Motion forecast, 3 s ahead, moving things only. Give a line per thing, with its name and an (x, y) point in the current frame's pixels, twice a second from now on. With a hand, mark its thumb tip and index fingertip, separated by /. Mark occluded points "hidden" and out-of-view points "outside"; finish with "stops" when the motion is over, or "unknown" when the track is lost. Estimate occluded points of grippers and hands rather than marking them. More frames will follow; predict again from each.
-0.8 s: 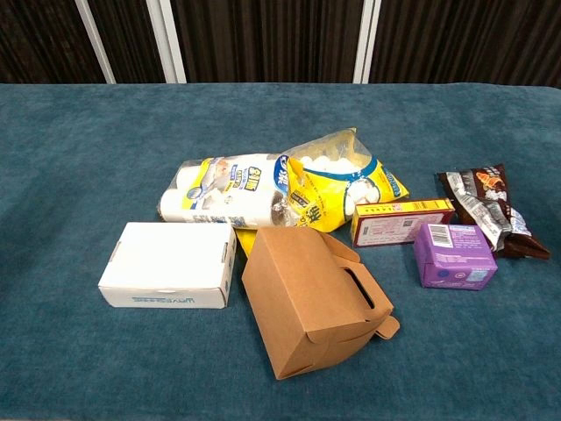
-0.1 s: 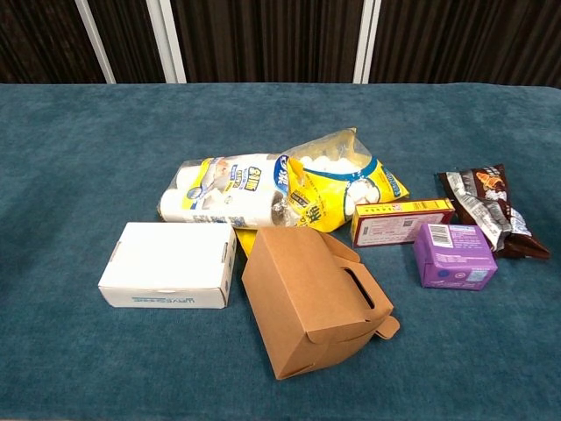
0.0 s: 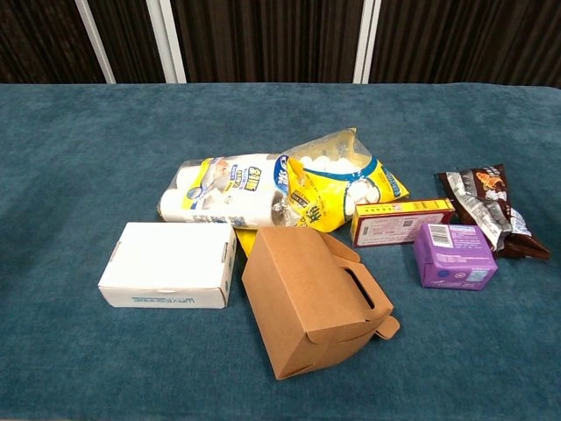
purple box: (454, 256) (454, 256) (454, 256) (454, 256) (454, 256) (453, 257) (457, 237)
five-fingered robot hand: outside outside outside (512, 272)/(463, 183) (462, 277)/(424, 210) (451, 275)/(419, 221) (454, 252)/(429, 202)

